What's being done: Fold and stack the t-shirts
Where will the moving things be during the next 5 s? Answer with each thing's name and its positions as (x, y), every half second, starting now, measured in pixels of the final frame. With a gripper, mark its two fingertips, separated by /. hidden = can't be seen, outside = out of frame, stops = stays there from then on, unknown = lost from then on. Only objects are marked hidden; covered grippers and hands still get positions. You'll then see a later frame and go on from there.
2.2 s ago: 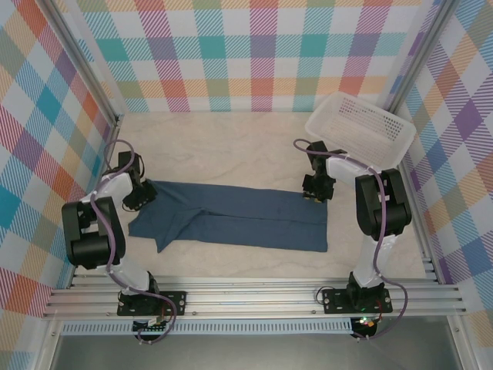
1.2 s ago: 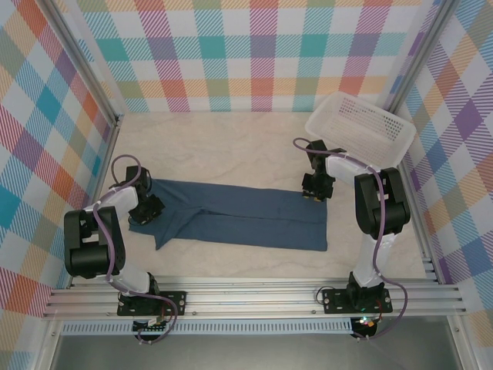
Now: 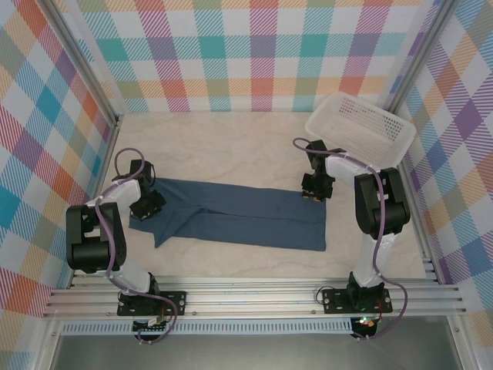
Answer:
robot's left gripper: (154, 213)/(155, 212) (154, 209)/(156, 207) (146, 204)/(151, 201) (148, 195)/(153, 191) (145, 196)/(151, 193) (150, 197)/(152, 195) (151, 194)/(151, 194) (148, 185)/(148, 185) (146, 174)/(146, 174) (145, 191)/(145, 191) (139, 198)/(145, 195)

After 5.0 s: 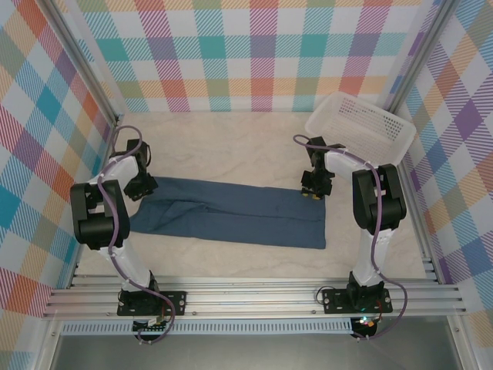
dark blue t-shirt: (227, 212) (227, 212) (227, 212) (227, 212) (227, 212) (227, 212) (227, 212) (227, 213) (240, 194) (238, 194) (231, 193)
robot's left gripper: (139, 198)/(145, 195) (165, 200)/(168, 198) (174, 207)/(179, 204) (183, 214)/(187, 212) (181, 223)/(185, 220) (184, 213)/(189, 211) (190, 219)/(195, 216) (184, 217)/(186, 215) (198, 171)/(200, 169) (225, 153)/(227, 150) (223, 151)/(227, 147)
robot's right gripper: (306, 195)/(313, 197) (306, 195)/(313, 197) (306, 195)/(313, 197) (306, 195)/(313, 197) (306, 196)/(313, 198) (307, 197)/(313, 199) (307, 196)/(313, 198) (308, 202)/(314, 204) (301, 222)/(307, 225) (257, 248)/(264, 251) (241, 247)/(248, 250)

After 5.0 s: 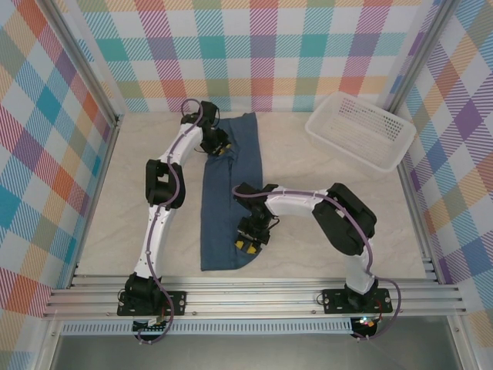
dark blue t-shirt: (231, 193) (229, 194) (230, 194) (230, 194) (230, 194) (229, 192) (229, 187) (228, 174) (228, 171) stops
robot's left gripper: (223, 151)/(227, 148) (205, 150)/(210, 146) (197, 217)/(203, 212) (203, 273)/(213, 266) (212, 266)/(213, 265) (212, 261)/(212, 261) (209, 245)/(209, 245) (207, 200)/(208, 200) (208, 187)/(208, 187) (202, 183)/(202, 183) (192, 180)/(199, 172)
robot's right gripper: (241, 247)/(248, 250) (249, 234)/(256, 237) (269, 243)/(278, 247) (266, 258)/(275, 262) (270, 263)/(272, 264) (266, 262)/(266, 262) (260, 237)/(261, 237) (255, 196)/(255, 196) (255, 179)/(255, 179) (256, 176)/(256, 176) (258, 172)/(266, 177)

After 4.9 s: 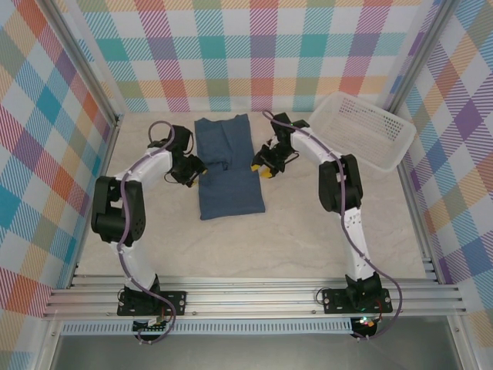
dark blue t-shirt: (228, 169) (228, 169) (228, 169) (229, 168) (236, 183) (243, 196) (246, 189) (246, 176) stops
robot's left gripper: (195, 181)/(202, 173) (195, 224)/(202, 215) (203, 225)/(209, 218) (207, 213)/(207, 213) (212, 240)/(212, 240) (214, 239)/(214, 239) (215, 190)/(215, 190) (215, 156)/(215, 156) (205, 155)/(210, 150) (229, 153)/(232, 149) (231, 159)/(233, 157)
robot's right gripper: (254, 170)/(262, 175) (262, 198)/(272, 205) (259, 207)/(267, 213) (259, 206)/(259, 206) (268, 232)/(268, 232) (276, 240)/(276, 240) (276, 191)/(276, 191) (269, 149)/(269, 150) (267, 140)/(275, 147) (272, 143)/(273, 143) (263, 153)/(264, 154)

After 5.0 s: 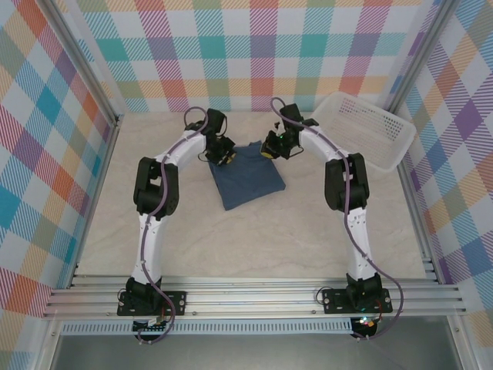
dark blue t-shirt: (246, 174) (246, 174) (244, 173) (243, 173) (231, 168) (210, 159) (160, 149) (153, 147) stops
robot's left gripper: (231, 159)/(233, 157) (225, 163)/(227, 162) (207, 165)/(211, 161) (210, 181)/(217, 173) (218, 182)/(220, 180) (184, 154)/(184, 154) (134, 144)/(134, 144) (124, 143)/(124, 143) (121, 156)/(132, 148) (117, 133)/(139, 111) (135, 212)/(165, 204)
robot's right gripper: (263, 153)/(264, 154) (254, 145)/(258, 147) (257, 142)/(263, 146) (278, 165)/(290, 172) (280, 172)/(291, 178) (287, 173)/(297, 179) (295, 187)/(306, 193) (296, 189)/(307, 196) (295, 187)/(306, 195) (313, 156)/(339, 168) (341, 198)/(370, 203)

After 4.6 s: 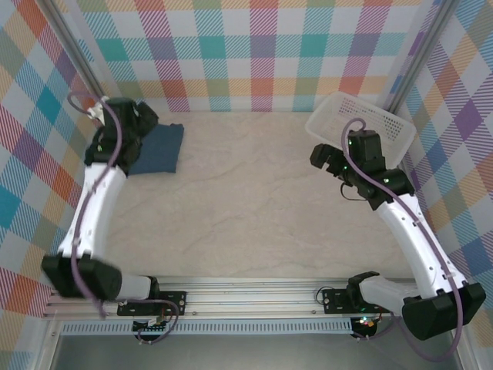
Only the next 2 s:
robot's left gripper: (121, 135)/(144, 113) (136, 214)/(165, 207) (138, 198)/(164, 190) (148, 188)/(173, 182) (148, 188)/(174, 182)
robot's right gripper: (318, 154)/(345, 166) (340, 200)/(369, 204) (332, 180)/(358, 183) stops

